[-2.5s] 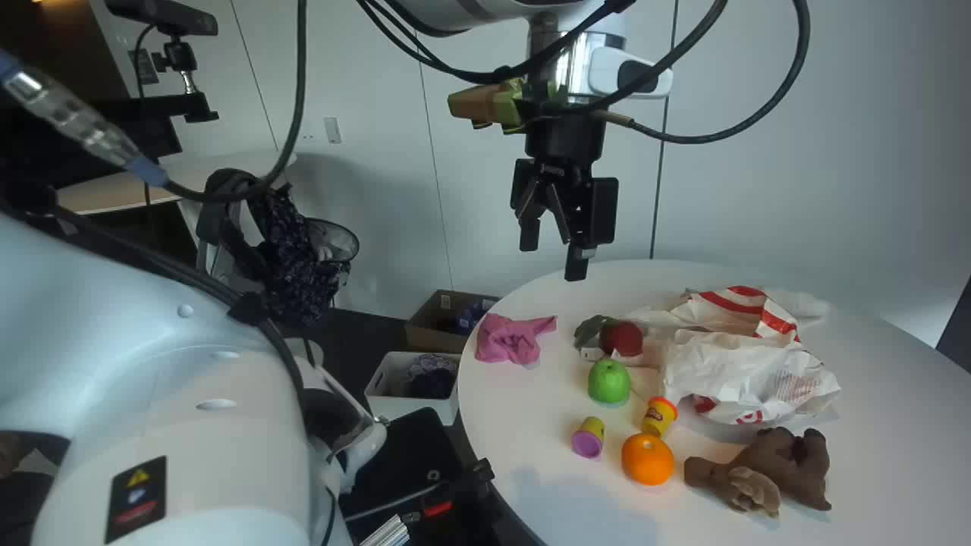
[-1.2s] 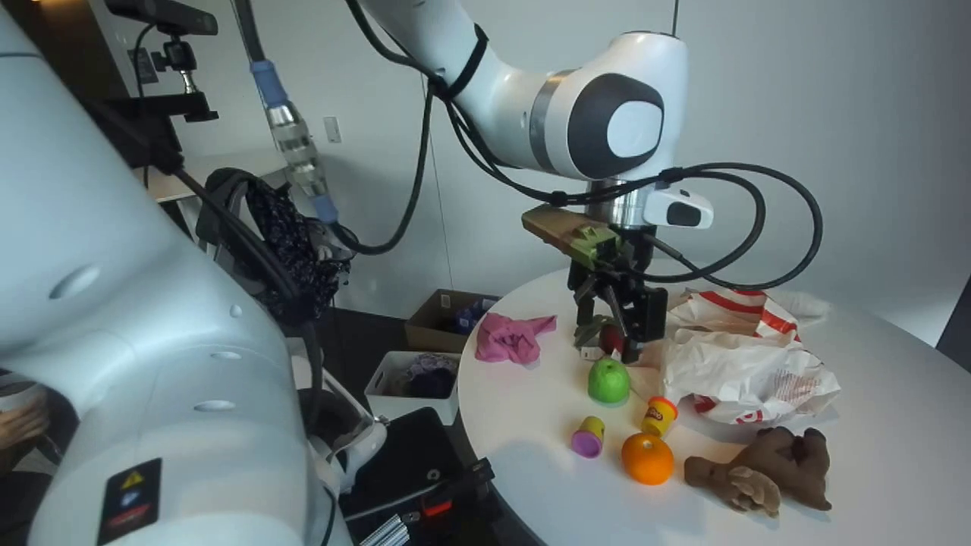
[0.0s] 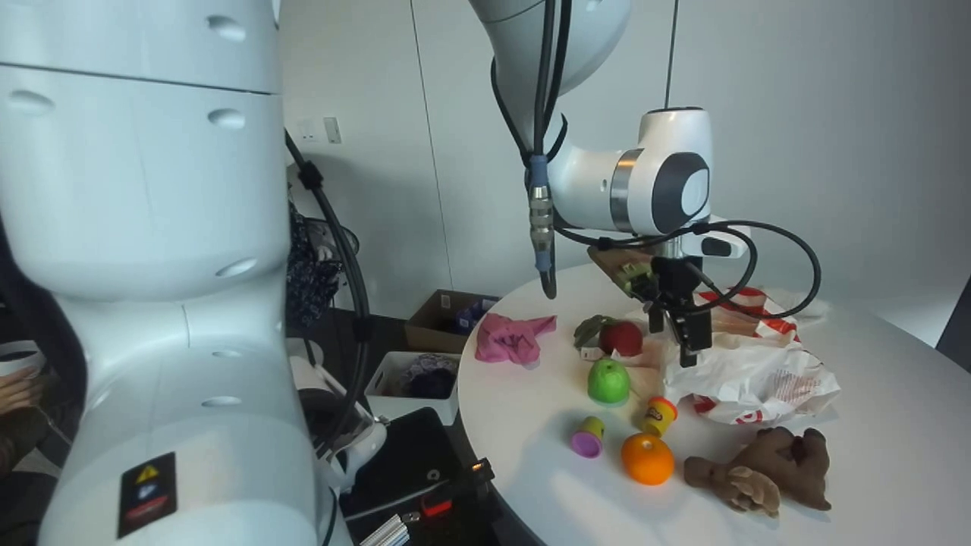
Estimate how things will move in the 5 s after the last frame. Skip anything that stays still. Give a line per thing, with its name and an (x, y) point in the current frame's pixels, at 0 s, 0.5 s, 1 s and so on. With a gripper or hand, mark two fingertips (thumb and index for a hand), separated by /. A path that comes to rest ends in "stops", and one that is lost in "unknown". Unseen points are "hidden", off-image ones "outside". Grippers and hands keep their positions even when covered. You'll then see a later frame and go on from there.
red plush radish with green leaves: (611, 337) (611, 337) (611, 337) (611, 337) (611, 337) (611, 337) (612, 348) (613, 356) stops
white and red plastic bag: (737, 355) (737, 355) (737, 355) (737, 355) (738, 355) (741, 359) (747, 368) stops
human hand: (27, 375)/(41, 387) outside outside outside (59, 387)/(70, 397) (43, 413)/(63, 413) (34, 423)/(54, 422) (27, 431)/(47, 429) outside outside outside
gripper: (687, 364)/(657, 333) (690, 362)/(668, 334) (686, 345)/(672, 319) (705, 361)/(691, 336) (707, 373)/(697, 355) (714, 390)/(712, 386) (772, 435)/(770, 433) (811, 460)/(799, 454) (797, 401)/(772, 385) (732, 361)/(704, 336) (653, 370)/(622, 342)

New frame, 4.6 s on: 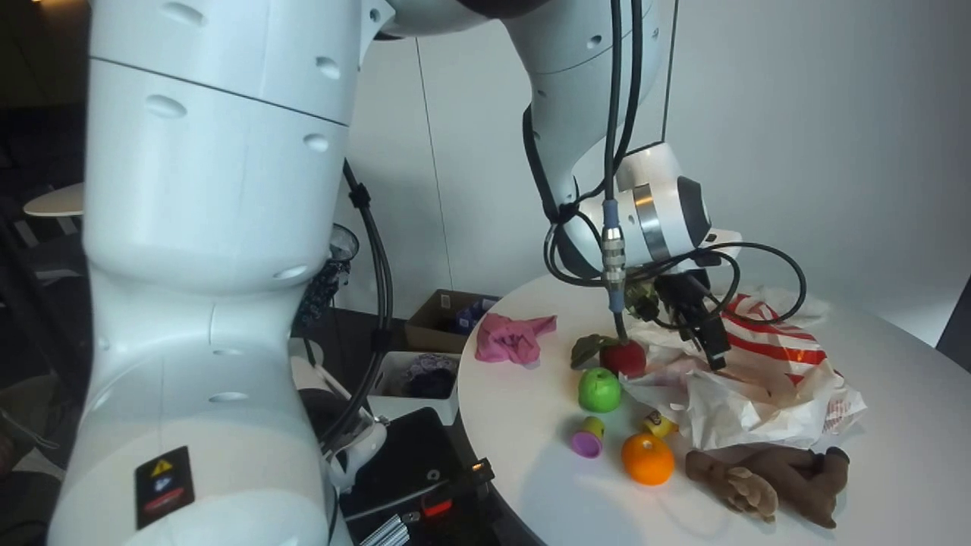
green apple: (599, 390) (599, 390) (599, 390) (599, 391) (598, 391) (598, 388) (611, 373) (634, 365) (661, 370) (688, 375) (714, 377)
human hand: outside outside (5, 355)/(18, 365) (13, 361)/(29, 362) (21, 367)/(39, 358) (19, 359)/(35, 350) (15, 356)/(31, 349) (20, 367)/(36, 363) (37, 390)/(51, 391) (54, 413)/(65, 419) outside
gripper: (718, 365)/(690, 339) (636, 368)/(605, 341) (611, 377)/(575, 353) (613, 395)/(574, 374) (611, 400)/(571, 381) (611, 391)/(579, 377) (618, 380)/(586, 368) (661, 353)/(626, 342) (713, 362)/(676, 352) (711, 374)/(675, 363) (734, 387)/(697, 374)

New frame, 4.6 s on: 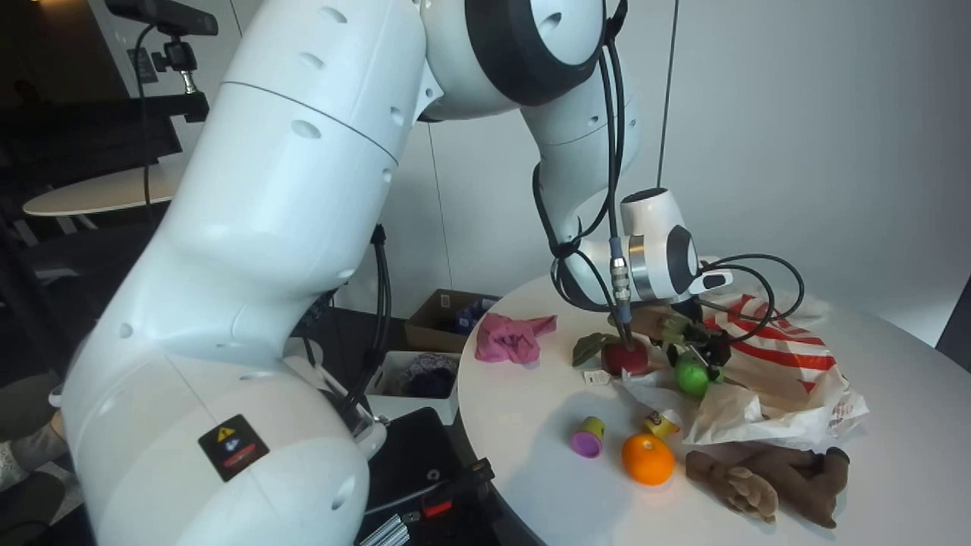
green apple: (693, 376) (719, 377) (744, 379) (753, 381) (751, 384) (750, 385) hidden hidden hidden (750, 385) (750, 385)
orange fruit: (648, 460) (648, 460) (648, 460) (648, 460) (648, 460) (648, 460) (648, 460) (648, 460) (645, 452) (638, 444) (637, 434)
human hand: (58, 417)/(68, 425) outside outside outside outside (3, 387)/(18, 390) outside outside outside outside outside
gripper: (712, 376)/(676, 365) (740, 389)/(703, 377) (767, 393)/(729, 380) (764, 386)/(727, 371) (770, 381)/(728, 359) (722, 352)/(683, 327) (687, 386)/(647, 357) (698, 460)/(652, 427) (681, 468)/(639, 432) (660, 459)/(625, 422) (638, 462)/(611, 426)

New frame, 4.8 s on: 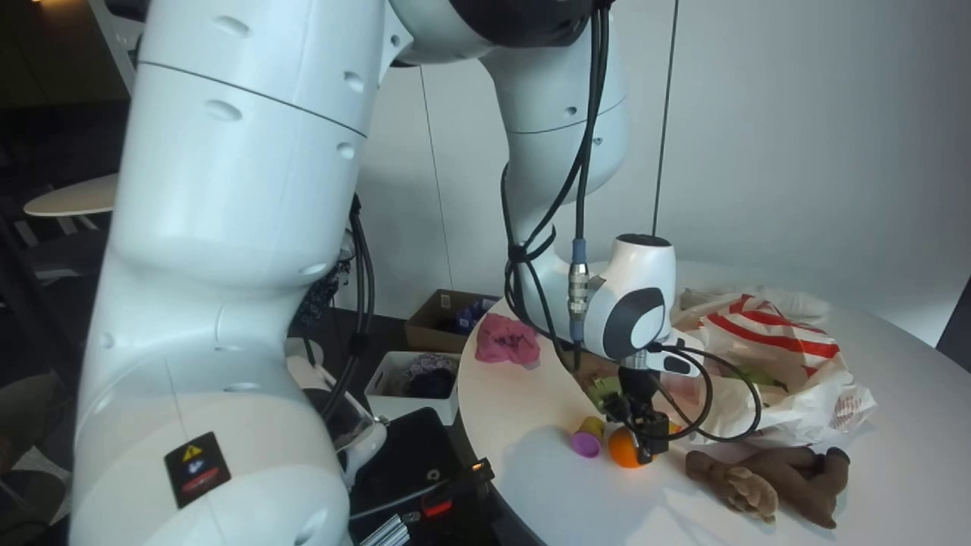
orange fruit: (633, 444) (645, 419) (656, 394) (669, 369) (692, 352) (702, 372) (706, 365) (708, 367) (711, 370) (717, 366) (722, 367)
human hand: outside outside outside (35, 386)/(59, 380) (64, 414)/(80, 413) outside outside outside (73, 419)/(83, 422) (30, 393)/(51, 387) outside
gripper: (643, 459)/(612, 421) (636, 462)/(612, 431) (642, 445)/(617, 415) (675, 383)/(644, 361) (698, 367)/(667, 348) (711, 388)/(680, 366) (718, 377)/(688, 356) (718, 386)/(691, 363) (724, 385)/(696, 362) (724, 379)/(687, 352) (699, 351)/(662, 324)

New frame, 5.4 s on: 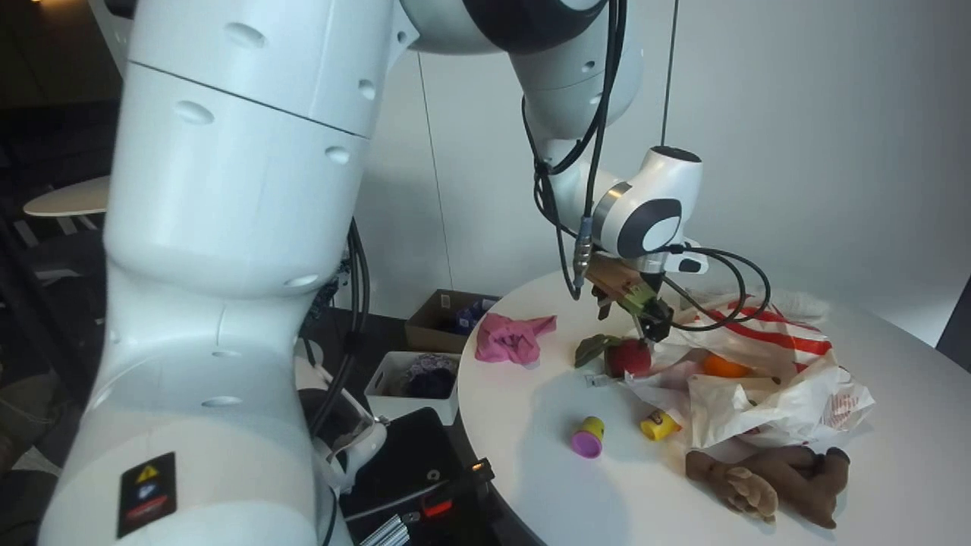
red plush radish with green leaves: (616, 356) (616, 356) (616, 356) (616, 356) (616, 356) (615, 354) (614, 350) (613, 346) (625, 326) (656, 325) (669, 337)
human hand: outside (11, 347)/(29, 338) (17, 356)/(35, 344) (3, 381)/(12, 385) (27, 399)/(48, 392) outside outside outside outside (3, 403)/(14, 411) (17, 417)/(33, 420)
gripper: (640, 347)/(604, 320) (595, 362)/(554, 343) (631, 357)/(587, 347) (634, 359)/(590, 349) (639, 348)/(595, 340) (658, 353)/(615, 343) (648, 358)/(622, 350) (627, 346)/(619, 343) (637, 321)/(630, 319) (668, 319)/(660, 316) (691, 353)/(683, 350)

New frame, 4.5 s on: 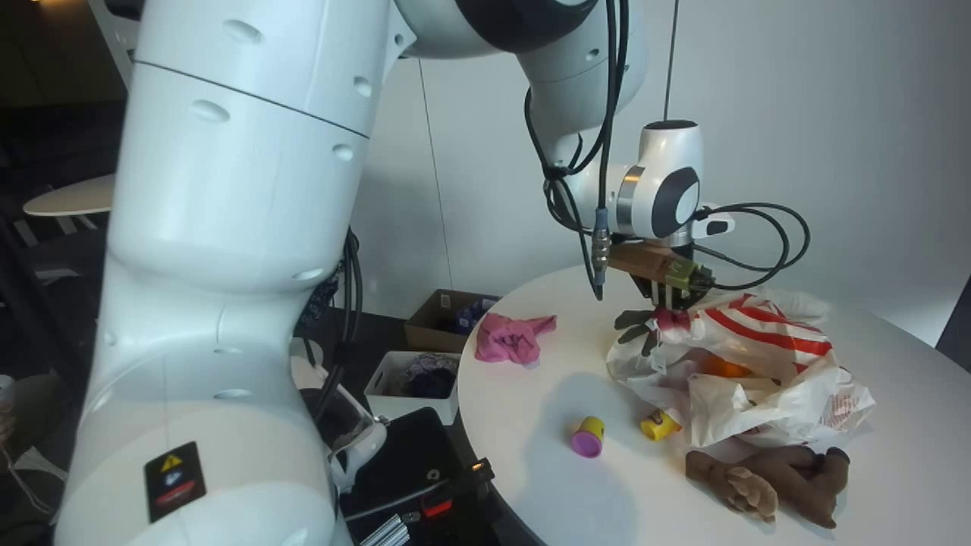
red plush radish with green leaves: (658, 325) (669, 338) (680, 351) (691, 359) (702, 359) (714, 359) (722, 360) stops
human hand: (3, 403)/(14, 411) (18, 418)/(35, 421) (33, 433)/(56, 430) (40, 443)/(67, 437) (33, 445)/(58, 438) (26, 446)/(49, 438) outside outside outside outside outside
gripper: (671, 321)/(663, 318) (691, 354)/(683, 352) (685, 363)/(677, 361) (709, 358)/(702, 355) (695, 359)/(688, 355) (726, 351)/(719, 346) (759, 353)/(745, 345) (727, 347)/(693, 327) (680, 326)/(642, 306) (597, 318)/(559, 303) (523, 327)/(486, 313)

